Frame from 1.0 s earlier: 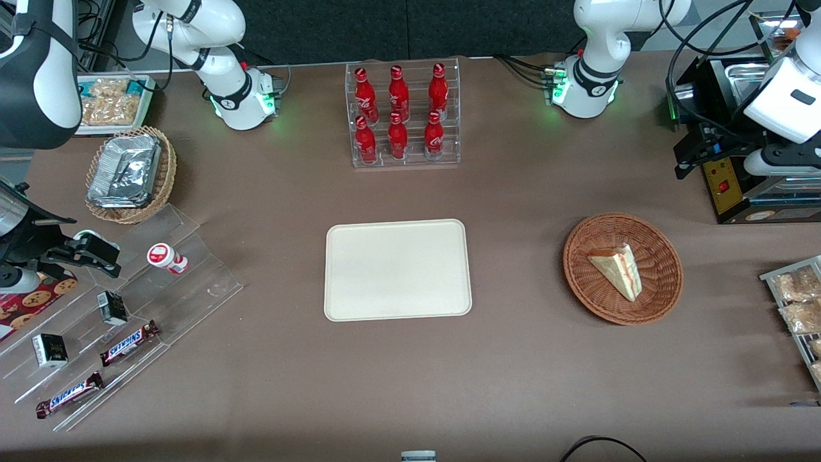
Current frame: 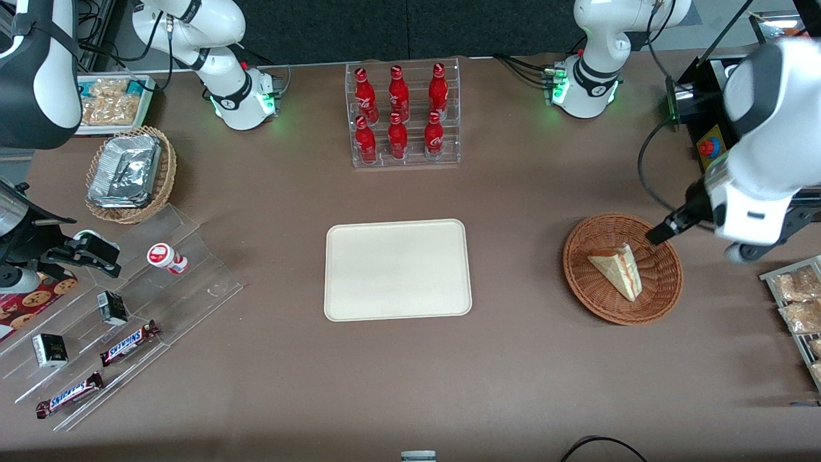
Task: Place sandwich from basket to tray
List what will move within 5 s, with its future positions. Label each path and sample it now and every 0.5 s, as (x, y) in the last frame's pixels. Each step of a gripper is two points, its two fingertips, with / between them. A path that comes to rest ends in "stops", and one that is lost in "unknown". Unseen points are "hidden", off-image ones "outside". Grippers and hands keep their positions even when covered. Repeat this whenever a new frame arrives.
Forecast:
wrapped triangular sandwich: (620, 271) (620, 271) (620, 271) (620, 271) (617, 272) (615, 273) (552, 271) (474, 275) (416, 283) (393, 276) (395, 280)
gripper: (651, 239)/(687, 214) (623, 267)/(651, 240) (613, 264)/(639, 240) (607, 267)/(632, 244) (607, 272)/(625, 254) (612, 267)/(618, 262) (543, 259)/(550, 255) (468, 255)/(474, 253) (412, 269)/(419, 269) (390, 261)/(397, 262) (394, 269)/(403, 269)

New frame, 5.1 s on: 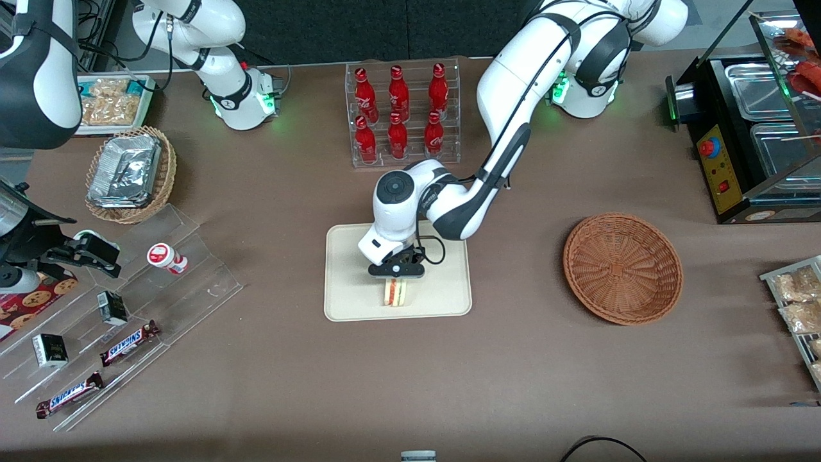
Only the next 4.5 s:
gripper: (393, 270)/(404, 269) (380, 269)/(413, 268) (395, 277)/(432, 272) (459, 267)/(500, 266) (571, 243)/(615, 244) (641, 200)/(689, 196) (660, 200)/(712, 196) (685, 195)/(740, 194) (693, 185)/(750, 183) (691, 181)/(750, 180)

